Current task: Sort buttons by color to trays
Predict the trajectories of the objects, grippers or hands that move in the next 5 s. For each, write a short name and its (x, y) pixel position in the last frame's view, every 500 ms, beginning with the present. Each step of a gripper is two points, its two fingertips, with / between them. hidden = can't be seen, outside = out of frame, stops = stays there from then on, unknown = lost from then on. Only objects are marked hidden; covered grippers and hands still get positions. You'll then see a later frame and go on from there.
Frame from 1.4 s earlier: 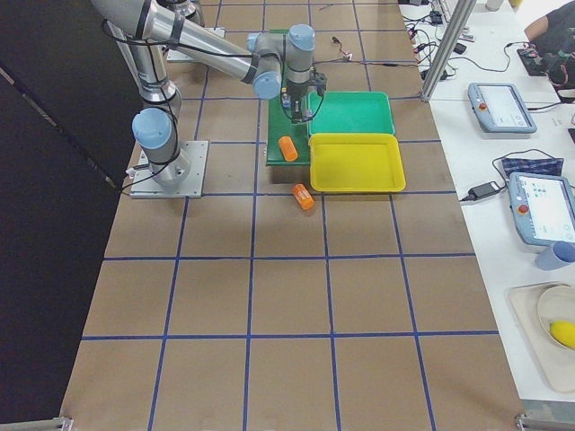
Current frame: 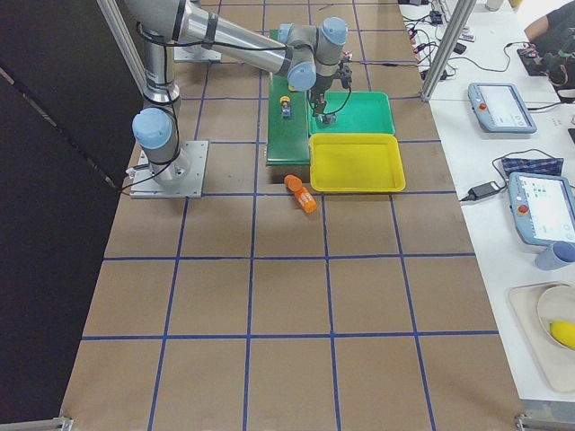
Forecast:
plain orange cylinder: (293, 183) (286, 188) (279, 192) (275, 195) stops
yellow push button: (286, 107) (286, 112) (286, 117) (286, 121) (286, 122) (286, 124) (305, 130) (328, 137) (352, 145) (356, 154) (358, 162)
robot's right gripper: (313, 104)/(315, 116) (294, 110)/(300, 123) (276, 128)/(288, 138) (278, 132)/(294, 136) (278, 132)/(294, 132) (279, 128)/(295, 127) (285, 129)/(293, 128) (312, 126)/(321, 125) (350, 150)/(359, 149) (341, 153)/(359, 151) (306, 133)/(324, 131)

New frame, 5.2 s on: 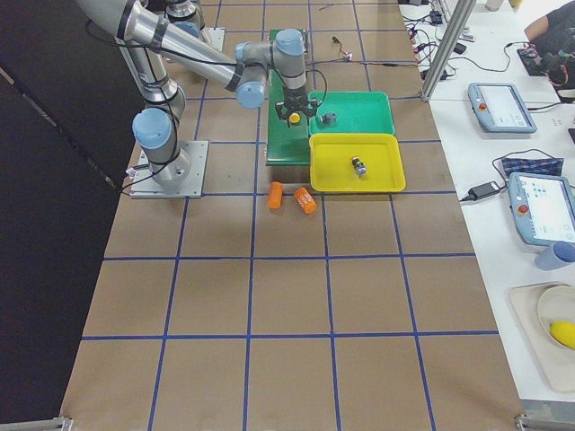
yellow push button: (295, 114) (295, 117) (296, 120) (298, 122) (308, 126) (324, 131) (340, 144) (338, 159) (336, 165) stops
robot's right gripper: (291, 127)/(308, 125) (279, 121)/(299, 120) (281, 125)/(304, 123) (290, 128)/(310, 125) (297, 130)/(307, 128) (315, 127)/(325, 126) (337, 153)/(347, 152) (333, 157)/(350, 156) (316, 143)/(341, 145) (305, 122)/(327, 129) (299, 117)/(316, 128)

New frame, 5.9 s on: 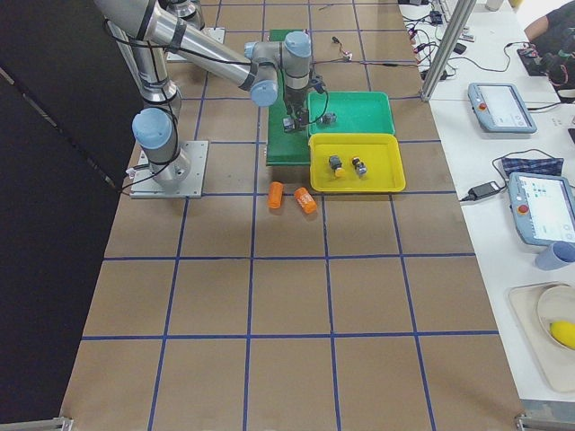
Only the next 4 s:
green push button: (292, 124) (293, 126) (301, 123) (321, 115) (332, 120) (343, 124) (349, 127) stops
robot's right gripper: (291, 115)/(301, 129) (288, 124)/(294, 134) (303, 120)/(307, 127) (329, 99)/(335, 106) (334, 92)/(344, 103) (325, 74)/(338, 89) (304, 44)/(314, 59) (293, 37)/(299, 53) (295, 39)/(296, 56)

